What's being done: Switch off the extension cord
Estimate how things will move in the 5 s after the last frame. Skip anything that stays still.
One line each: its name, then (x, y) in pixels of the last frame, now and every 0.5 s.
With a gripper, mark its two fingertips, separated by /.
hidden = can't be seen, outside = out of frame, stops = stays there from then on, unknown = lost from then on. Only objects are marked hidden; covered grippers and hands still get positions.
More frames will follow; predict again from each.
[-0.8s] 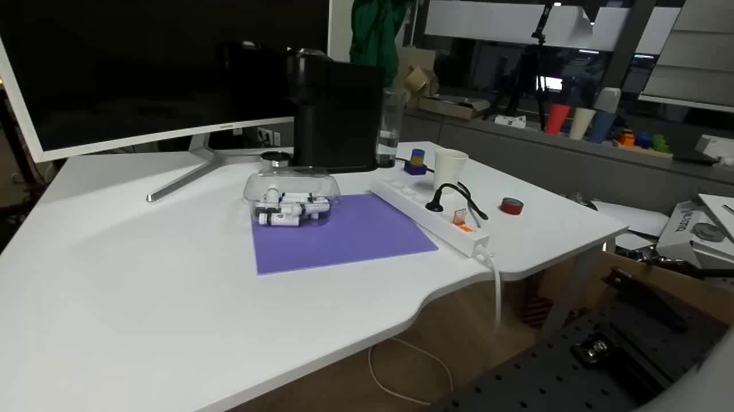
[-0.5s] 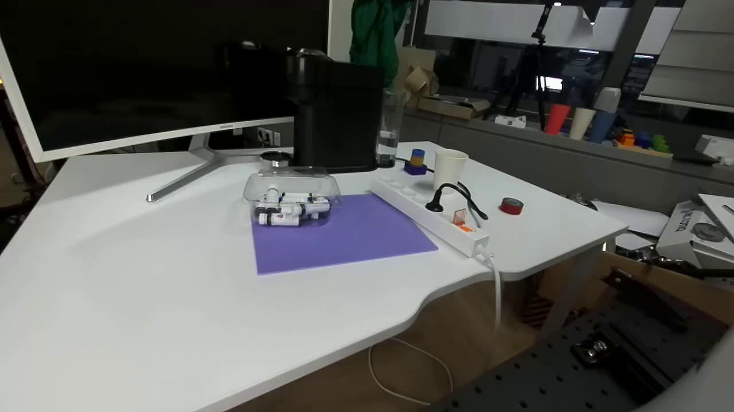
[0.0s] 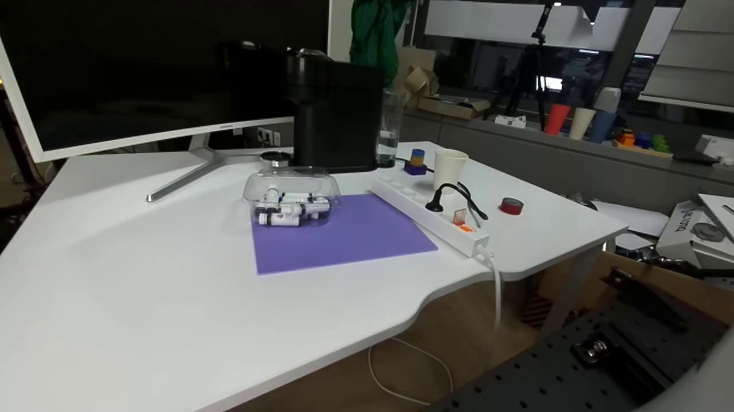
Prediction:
black robot gripper: outside outside (443, 90)/(474, 95) (458, 142)/(474, 144) (467, 178)/(474, 179) (468, 191)/(475, 192) (467, 204)/(474, 205) (466, 217)/(473, 219) (464, 226)/(470, 227) stops

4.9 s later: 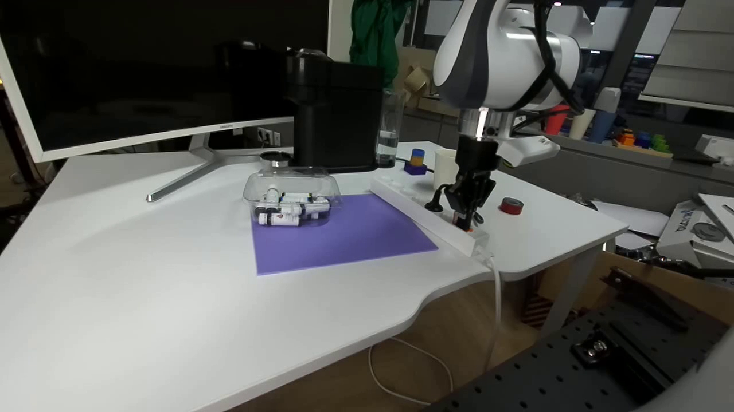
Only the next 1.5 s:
black robot gripper: (458, 229)/(464, 231) (466, 204)/(477, 205) (475, 179)/(489, 178) (481, 162)/(497, 160)

